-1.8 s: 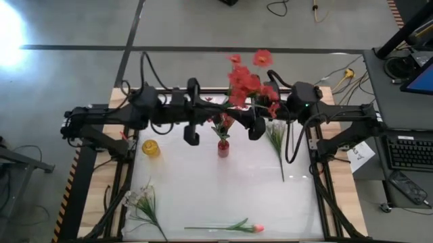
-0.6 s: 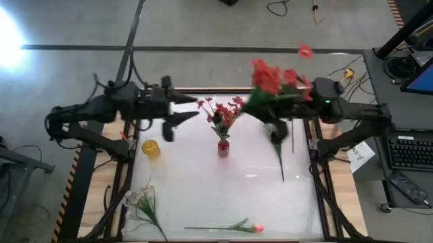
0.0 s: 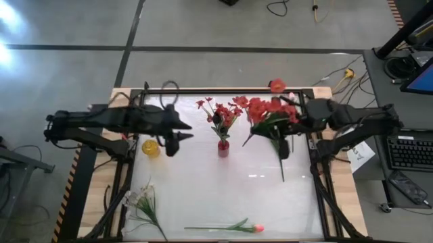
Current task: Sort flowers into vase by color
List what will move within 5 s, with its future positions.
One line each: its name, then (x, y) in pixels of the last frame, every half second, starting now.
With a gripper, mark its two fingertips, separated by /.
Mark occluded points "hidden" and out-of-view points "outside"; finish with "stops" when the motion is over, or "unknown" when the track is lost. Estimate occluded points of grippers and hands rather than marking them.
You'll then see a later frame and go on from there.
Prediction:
red flower bunch: (271, 113) (261, 126) (252, 132) (245, 132) (238, 133) stops
red flower bunch with dark leaves: (223, 117) (223, 117) (224, 117) (228, 120) (233, 122) (236, 123) (238, 123) stops
red glass vase: (223, 149) (223, 149) (225, 149) (226, 150) (227, 151) (229, 151) (231, 150) stops
robot's left gripper: (192, 130)/(193, 136) (202, 145)/(203, 150) (219, 146)/(220, 151) (220, 144)/(221, 149) (222, 143)/(223, 148) (222, 143)/(223, 148) (210, 146)/(210, 152) (206, 147)/(207, 153) (208, 147)/(209, 153) (212, 149)/(213, 154) (202, 148)/(202, 154)
robot's right gripper: (250, 131)/(250, 130) (242, 134)/(242, 133) (235, 137)/(235, 136) (232, 138)/(232, 137) (228, 141)/(228, 140) (225, 145)/(226, 144) (229, 146)/(232, 139) (245, 152)/(246, 143) (279, 151)/(285, 147) (276, 145)/(284, 143) (270, 143)/(275, 142)

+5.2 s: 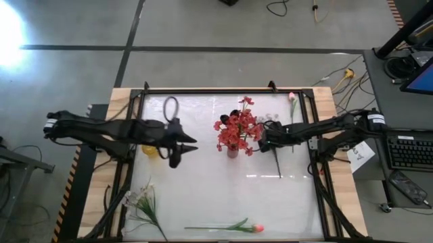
white flower bunch: (271, 135) (268, 107) (265, 46) (222, 55) (184, 73) (176, 78) (170, 90) (149, 111) (134, 112) (119, 112) (133, 110)
robot's left gripper: (196, 142)/(197, 148) (185, 131)/(185, 138) (185, 115)/(186, 122) (190, 100)/(191, 110) (191, 89)/(193, 101) (194, 92)/(195, 98) (189, 104)/(189, 104) (162, 123)/(162, 123) (147, 140)/(147, 140) (141, 125)/(141, 125) (146, 125)/(146, 125)
robot's right gripper: (270, 141)/(272, 141) (269, 113)/(269, 113) (263, 61)/(263, 61) (209, 74)/(209, 74) (186, 90)/(186, 89) (186, 89)/(186, 89) (190, 93)/(192, 82) (205, 88)/(207, 74) (200, 97)/(206, 85) (195, 106)/(202, 94) (195, 106)/(202, 94)

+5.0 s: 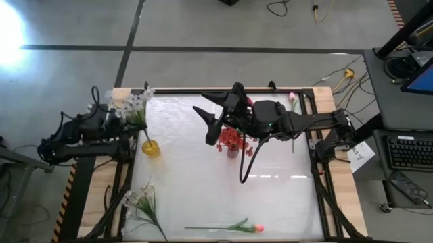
white flower bunch: (133, 110) (126, 103) (132, 105) (138, 108) (143, 107) (146, 115) (149, 124) (151, 141) (166, 134) (170, 133) (170, 132)
yellow glass vase: (151, 148) (151, 148) (151, 148) (152, 150) (157, 150) (162, 149) (167, 148) (169, 150) (167, 152) stops
robot's left gripper: (146, 125)/(146, 125) (138, 119)/(138, 119) (144, 119)/(144, 119) (144, 123)/(144, 123) (152, 122)/(152, 122) (161, 122)/(161, 122) (164, 130)/(164, 130) (164, 145)/(163, 150) (154, 142)/(154, 151) (137, 148)/(137, 155) (145, 155)/(148, 160)
robot's right gripper: (195, 106)/(202, 94) (196, 103)/(204, 91) (196, 102)/(204, 90) (197, 101)/(205, 89) (197, 101)/(205, 89) (197, 101)/(205, 89) (198, 100)/(206, 88) (198, 99)/(207, 87) (197, 101)/(205, 89) (197, 104)/(205, 92) (204, 104)/(212, 91)

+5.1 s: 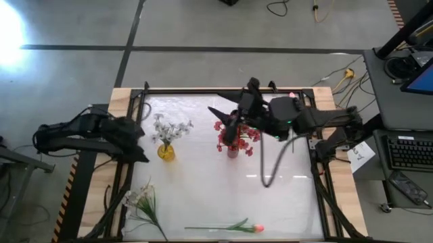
cream-white flower bunch: (144, 207) (144, 207) (144, 207) (144, 207) (144, 207) (144, 206) (147, 202) (162, 188) (162, 162) (149, 137) (143, 129)
robot's left gripper: (145, 157)/(148, 162) (143, 175)/(150, 180) (152, 168)/(160, 173) (147, 195)/(158, 198) (145, 210)/(156, 213) (146, 219)/(157, 221) (150, 213)/(158, 215) (164, 199)/(164, 199) (176, 174)/(176, 174) (156, 145)/(156, 145) (152, 135)/(152, 135)
robot's right gripper: (210, 106)/(217, 93) (245, 99)/(251, 85) (261, 93)/(266, 78) (258, 100)/(263, 86) (255, 101)/(260, 86) (254, 101)/(259, 87) (253, 98)/(259, 85) (253, 98)/(259, 85) (253, 98)/(259, 85) (253, 95)/(259, 82) (242, 97)/(248, 86)

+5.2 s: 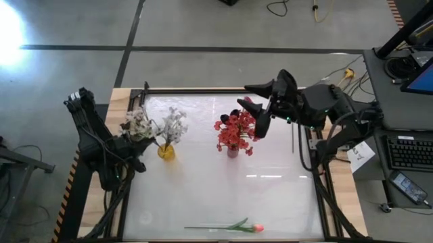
cream-white flower bunch: (141, 126) (143, 126) (150, 122) (145, 132) (145, 137) (144, 138) (145, 141) (147, 143) stops
robot's left gripper: (154, 137)/(154, 137) (156, 136)/(156, 136) (157, 133)/(159, 136) (153, 145)/(156, 153) (150, 145)/(154, 153) (155, 146)/(158, 154) (153, 152)/(154, 154) (149, 147)/(150, 152) (142, 140)/(143, 146) (149, 125)/(150, 131) (173, 149)/(174, 156)
robot's right gripper: (238, 100)/(244, 88) (232, 101)/(239, 89) (226, 105)/(233, 93) (227, 109)/(233, 97) (233, 124)/(238, 112) (238, 127)/(242, 114) (239, 126)/(243, 114) (240, 127)/(244, 114) (243, 127)/(248, 115) (249, 148)/(251, 135) (265, 179)/(264, 165)

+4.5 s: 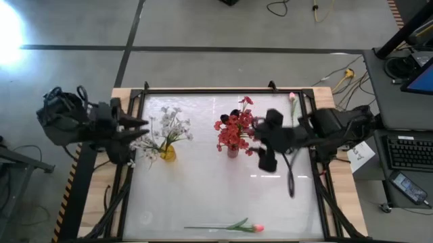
pink tulip: (230, 227) (230, 227) (230, 227) (230, 227) (230, 227) (230, 227) (227, 218) (224, 206) (220, 195) (217, 182) (231, 192)
robot's left gripper: (149, 125)/(150, 131) (173, 149)/(174, 156) (197, 195)/(197, 201) (212, 222)/(211, 227) (220, 228)/(220, 232) (226, 225)/(226, 229) (226, 225)/(226, 228) (228, 224)/(228, 224) (219, 202)/(219, 202) (206, 185)/(206, 185) (222, 199)/(222, 199)
robot's right gripper: (249, 148)/(251, 135) (265, 179)/(264, 165) (276, 197)/(277, 183) (275, 208)/(277, 195) (274, 217)/(276, 204) (273, 218)/(275, 206) (274, 219)/(276, 206) (274, 219)/(276, 207) (275, 221)/(278, 208) (257, 218)/(259, 203) (233, 204)/(235, 188)

